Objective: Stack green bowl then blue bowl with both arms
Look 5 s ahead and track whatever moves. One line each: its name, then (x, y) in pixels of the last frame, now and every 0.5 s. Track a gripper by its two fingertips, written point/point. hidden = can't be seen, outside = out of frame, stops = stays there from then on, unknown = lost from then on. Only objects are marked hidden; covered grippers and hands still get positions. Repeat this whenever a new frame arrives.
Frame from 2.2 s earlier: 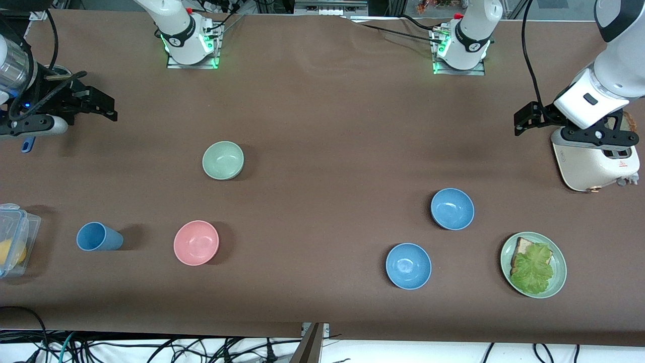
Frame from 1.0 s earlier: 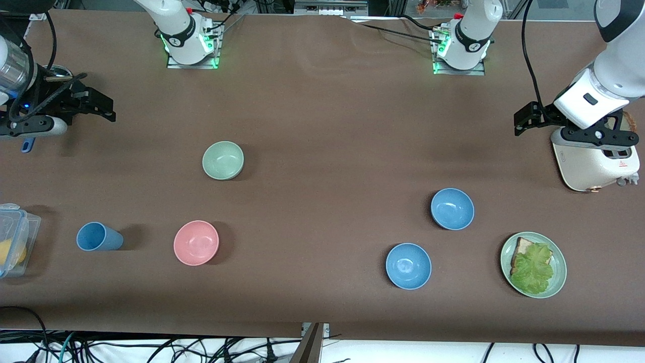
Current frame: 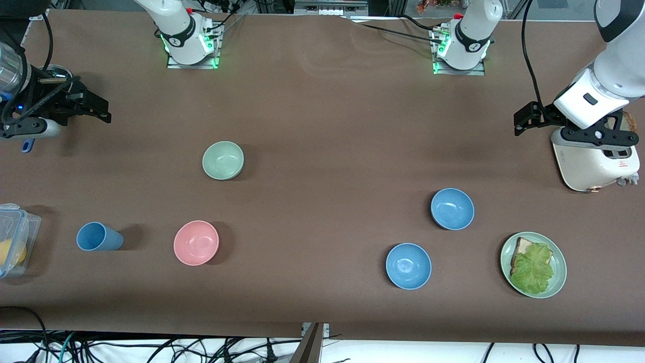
green bowl: (223, 160) (223, 160) (223, 160) (223, 160) (223, 160) (223, 160) (223, 160) (223, 160) (224, 160) (255, 169) (293, 177)
robot's right gripper: (69, 122)/(108, 119) (69, 122)/(108, 119) (69, 122)/(109, 120) (69, 125)/(108, 122) (93, 136)/(128, 133) (139, 166)/(170, 161) (177, 174)/(204, 171) (194, 166)/(212, 164) (203, 166)/(211, 165) (221, 167)/(222, 167) (276, 176)/(277, 176)

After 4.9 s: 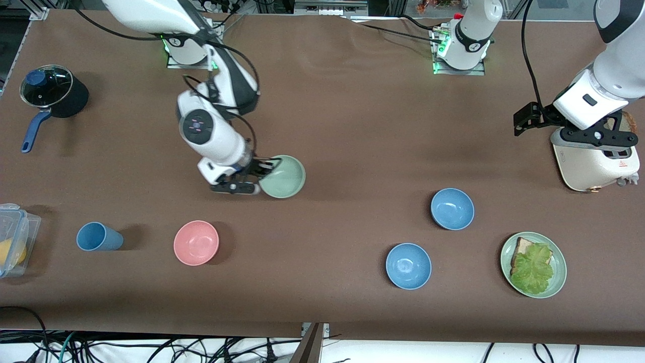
green bowl: (282, 176) (333, 180) stops
blue bowl: (453, 209) (453, 209) (453, 209) (453, 209) (453, 209) (452, 208) (450, 208) (437, 205) (383, 192) (328, 169) (324, 175)
robot's left gripper: (517, 132)/(556, 136) (517, 132)/(556, 136) (516, 132)/(555, 136) (507, 132)/(545, 137) (477, 193)/(509, 197) (457, 209)/(480, 214) (467, 212)/(471, 212) (470, 213)/(472, 213) (405, 197)/(407, 197) (341, 167)/(343, 167) (343, 178)/(345, 179)
robot's right gripper: (260, 175)/(261, 175) (314, 177)/(315, 177) (308, 182)/(320, 184) (253, 190)/(282, 197) (167, 169)/(201, 174) (117, 143)/(152, 148) (106, 135)/(142, 136) (92, 122)/(130, 122) (87, 124)/(126, 123) (81, 126)/(121, 124) (87, 129)/(127, 126)

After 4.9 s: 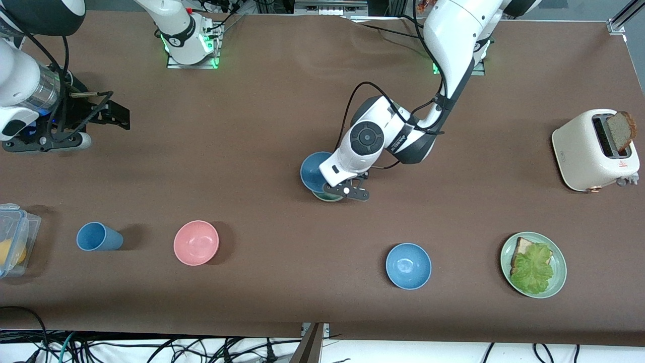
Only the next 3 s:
blue bowl: (321, 172) (331, 183) stops
robot's left gripper: (341, 176)/(343, 176) (352, 186)/(353, 186) (353, 181)/(355, 181) (364, 184)/(385, 185) (439, 175)/(473, 177) (536, 157)/(572, 160) (517, 142)/(555, 146)

